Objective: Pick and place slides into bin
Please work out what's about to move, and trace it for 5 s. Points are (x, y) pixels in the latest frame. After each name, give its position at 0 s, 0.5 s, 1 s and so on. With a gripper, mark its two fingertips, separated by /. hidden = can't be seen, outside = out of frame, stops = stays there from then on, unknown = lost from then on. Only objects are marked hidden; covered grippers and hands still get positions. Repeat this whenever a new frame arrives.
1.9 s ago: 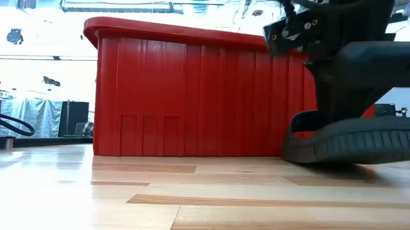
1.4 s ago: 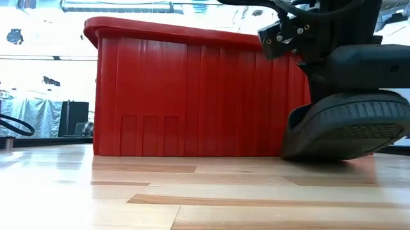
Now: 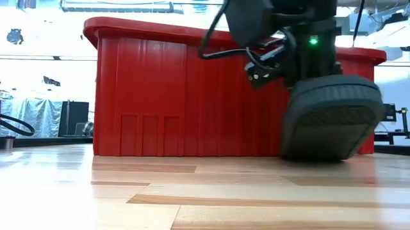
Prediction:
black slide sandal: (331, 118) (337, 59) (341, 24) hidden hidden (264, 42) hidden hidden hidden hidden hidden
right gripper: (317, 126)/(326, 127) (321, 63)/(331, 62) (325, 26)/(335, 23) outside outside (259, 67)/(265, 67) (258, 95)/(263, 95) (255, 107)/(260, 107) (253, 127)/(258, 127) (252, 128)/(261, 128) (251, 129)/(263, 130)

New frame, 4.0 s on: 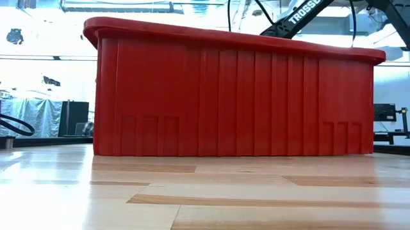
right gripper: (253, 127)/(258, 127) (252, 127)/(261, 128) (251, 128)/(263, 130) (249, 127)/(265, 128) (247, 121)/(263, 123) (251, 69)/(267, 70) outside outside outside outside outside

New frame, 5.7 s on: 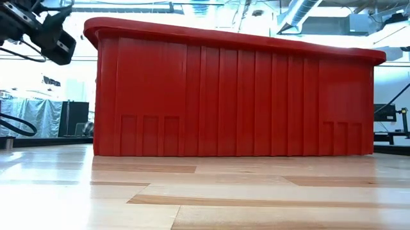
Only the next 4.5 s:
left gripper: (71, 9)/(44, 0) (72, 19)/(44, 6) (72, 29)/(45, 11) (72, 39)/(46, 17) stops

